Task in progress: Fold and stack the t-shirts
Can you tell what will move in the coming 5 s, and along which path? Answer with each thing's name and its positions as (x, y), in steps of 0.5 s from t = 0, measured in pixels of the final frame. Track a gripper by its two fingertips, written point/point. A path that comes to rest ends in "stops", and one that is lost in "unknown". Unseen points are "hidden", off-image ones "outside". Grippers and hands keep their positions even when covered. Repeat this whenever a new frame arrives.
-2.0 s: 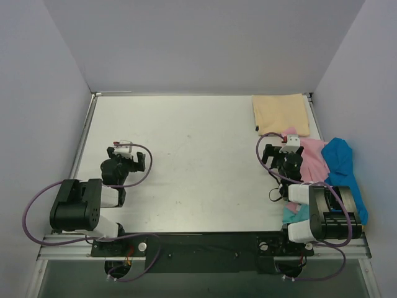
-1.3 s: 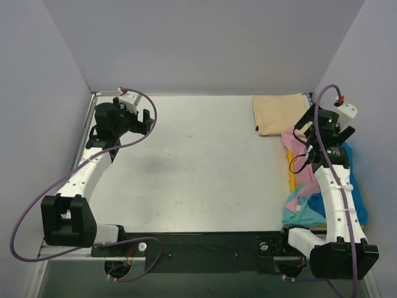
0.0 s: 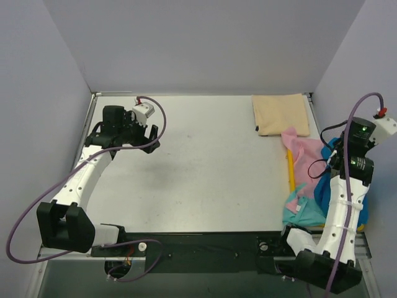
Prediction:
blue t-shirt: (341, 183) (249, 120) (170, 152) (180, 180) (191, 168) (192, 167) (188, 167) (175, 164) (177, 142) (172, 146) (178, 152)
robot's left gripper: (145, 134)/(160, 144) (121, 113)/(141, 117) (90, 102)/(114, 106) (134, 152)/(145, 161) (137, 171)/(147, 185) (146, 167)/(157, 179) (155, 175)/(156, 175) (133, 136)/(133, 136) (69, 90)/(69, 90) (83, 82)/(83, 82) (117, 103)/(124, 107)
robot's right gripper: (348, 142)/(350, 144) (202, 68)/(205, 66) (214, 68)/(217, 67) (238, 120)/(240, 120) (229, 104)/(251, 104) (193, 177)/(207, 171) (195, 182)/(197, 182) (219, 143)/(221, 143) (254, 118)/(256, 117) (246, 122)/(248, 121) (242, 135)/(244, 135)

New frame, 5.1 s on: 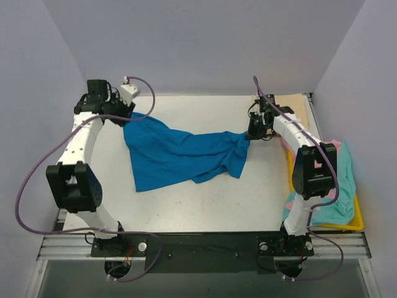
blue t-shirt: (180, 153) (180, 153) (180, 153) (195, 142) (232, 115) (217, 136) (195, 124) (189, 86) (195, 105) (194, 157) (192, 157)
robot's left gripper: (125, 115)/(131, 120) (141, 178)/(145, 191) (140, 178)/(145, 192) (137, 169)/(137, 169) (99, 78)/(99, 78) (61, 71)/(61, 71) (93, 67)/(93, 67) (80, 28)/(80, 28) (107, 110)/(107, 110) (118, 193)/(118, 193) (119, 168)/(119, 168)
robot's right gripper: (245, 138)/(247, 139) (249, 153)/(263, 155) (236, 168)/(247, 169) (253, 163)/(255, 164) (316, 88)/(319, 88) (368, 103)/(372, 103) (293, 64)/(296, 64) (283, 27)/(285, 28) (261, 129)/(263, 129) (246, 211)/(248, 211) (246, 181)/(248, 181)

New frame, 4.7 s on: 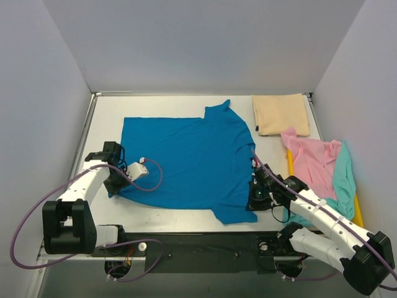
blue t-shirt: (192, 163) (192, 152) (191, 147) (190, 146) (190, 146) (191, 147) (192, 150) (193, 161) (195, 172) stops
robot's left gripper: (116, 193)/(116, 193) (123, 158)/(123, 158) (120, 156)/(120, 156) (121, 152)/(121, 153) (110, 132)/(116, 136) (124, 165)/(128, 175) (126, 168)/(126, 168) (122, 195)/(122, 195) (134, 161)/(136, 171) (220, 184)/(215, 194) (233, 188)/(228, 197)
robot's right gripper: (246, 209)/(248, 209) (242, 165)/(244, 165) (243, 150)/(245, 150) (243, 151)/(245, 151) (250, 147)/(263, 148) (248, 174)/(257, 177) (255, 179)/(257, 180) (263, 196)/(265, 197) (261, 178)/(272, 182) (254, 171)/(260, 175) (254, 171)/(259, 174)

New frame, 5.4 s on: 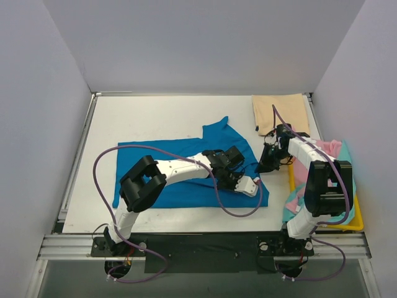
robot's left gripper: (232, 191)/(232, 191) (222, 172)/(222, 172) (218, 170)/(218, 170) (207, 161)/(210, 162) (181, 151)/(184, 156) (133, 199)/(135, 213) (131, 205)/(131, 205) (128, 203)/(128, 212) (133, 149)/(140, 155) (112, 139)/(121, 140) (115, 137)/(123, 143)
robot's right gripper: (255, 171)/(257, 172) (253, 162)/(254, 163) (250, 157)/(257, 161) (246, 163)/(248, 163) (247, 175)/(258, 178) (258, 202)/(268, 209) (264, 203)/(266, 204) (265, 202)/(275, 212) (255, 123)/(267, 127) (227, 119)/(236, 123) (227, 123)/(229, 124)

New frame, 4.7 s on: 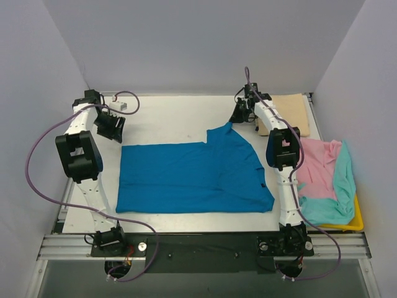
blue t-shirt: (197, 176) (197, 176) (197, 175) (195, 177) (193, 183) (191, 186) (194, 189) (194, 189) (194, 189) (194, 189) (191, 192)
robot's left gripper: (113, 139)/(122, 142) (124, 140)/(129, 148) (129, 149)/(129, 149) (123, 156)/(123, 156) (120, 179)/(120, 179) (123, 147)/(123, 147) (123, 175)/(123, 175) (119, 168)/(119, 180) (171, 149)/(172, 156) (215, 170)/(216, 176) (216, 173)/(217, 182)
robot's right gripper: (229, 121)/(231, 122) (228, 123)/(230, 124) (230, 116)/(232, 117) (238, 139)/(240, 139) (242, 188)/(244, 188) (252, 171)/(254, 172) (248, 195)/(250, 196) (243, 200)/(249, 203) (246, 192)/(251, 193) (235, 189)/(238, 190) (228, 201)/(230, 202)

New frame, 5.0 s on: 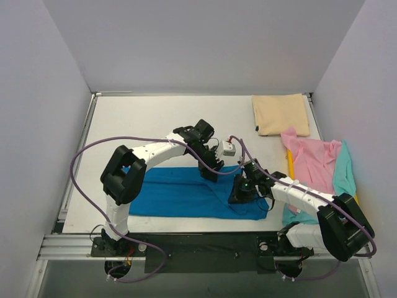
robot's left gripper: (216, 173)/(217, 182) (221, 188)/(220, 196) (217, 199)/(217, 199) (217, 199)/(217, 199) (215, 198)/(215, 198) (214, 197)/(214, 197) (209, 200)/(207, 205) (206, 184)/(205, 190) (173, 162)/(177, 169) (173, 170)/(173, 170) (172, 164)/(174, 168)
robot's right gripper: (228, 201)/(230, 202) (226, 209)/(228, 210) (243, 202)/(248, 205) (243, 211)/(247, 214) (244, 212)/(246, 213) (242, 219)/(244, 220) (244, 220)/(249, 223) (253, 187)/(261, 191) (251, 174)/(258, 178) (257, 177)/(259, 178) (256, 167)/(262, 171)

